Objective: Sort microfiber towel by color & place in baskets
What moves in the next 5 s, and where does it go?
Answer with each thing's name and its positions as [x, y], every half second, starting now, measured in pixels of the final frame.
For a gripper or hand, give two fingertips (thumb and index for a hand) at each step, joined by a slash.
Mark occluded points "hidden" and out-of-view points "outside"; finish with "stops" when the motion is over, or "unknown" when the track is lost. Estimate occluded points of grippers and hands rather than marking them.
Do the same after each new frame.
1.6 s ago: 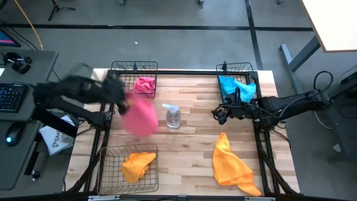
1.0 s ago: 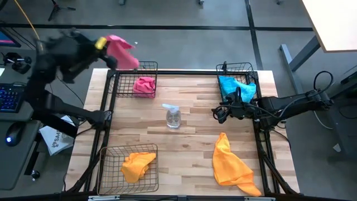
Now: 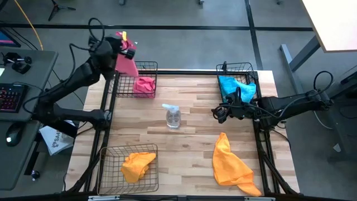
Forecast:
pink microfiber towel: [126, 58] [128, 67] [131, 76] [133, 83] [135, 82] stops
orange microfiber towel: [231, 167] [231, 167] [231, 167] [231, 167] [231, 167] [231, 167] [232, 167] [215, 156] [172, 145] [137, 160] [130, 178]
robot's left gripper: [117, 34]/[117, 34] [132, 71]/[132, 71] [134, 75]/[134, 75] [134, 73]/[137, 75] [139, 73]/[144, 75] [140, 92]/[141, 95] [142, 92]/[141, 95] [135, 85]/[131, 89] [136, 87]/[132, 92] stops
robot's right gripper: [211, 110]/[219, 105] [211, 110]/[219, 105] [212, 108]/[220, 103] [212, 106]/[220, 102] [212, 107]/[220, 105] [220, 158]/[227, 152] [222, 165]/[230, 156] [219, 160]/[220, 159] [171, 147]/[171, 147] [138, 155]/[138, 155] [133, 174]/[133, 174]

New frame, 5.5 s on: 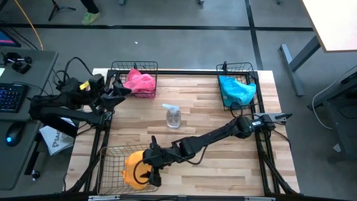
robot's left gripper: [133, 91]/[127, 98] [130, 90]/[124, 97] [139, 93]/[135, 101] [146, 89]/[144, 96] [156, 84]/[156, 90] [146, 87]/[145, 93] [139, 100]/[139, 100] [142, 103]/[142, 103] [142, 103]/[142, 103] [141, 104]/[141, 104] [142, 109]/[142, 109]
robot's right gripper: [141, 176]/[142, 164] [147, 178]/[149, 166] [163, 148]/[165, 137] [210, 135]/[210, 134] [226, 134]/[226, 134] [221, 118]/[221, 118] [220, 109]/[220, 109] [223, 112]/[223, 112] [220, 121]/[220, 121] [224, 118]/[224, 118] [222, 119]/[222, 119]

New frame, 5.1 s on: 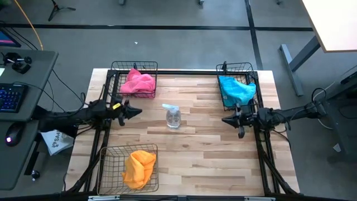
human hand: outside outside outside outside outside outside outside outside outside [1, 147]/[11, 138] [1, 135]/[13, 124]
robot's left gripper: [142, 111]/[142, 111] [141, 112]/[141, 112] [141, 112]/[141, 112] [141, 112]/[141, 112] [140, 114]/[140, 114] [139, 124]/[139, 124] stops

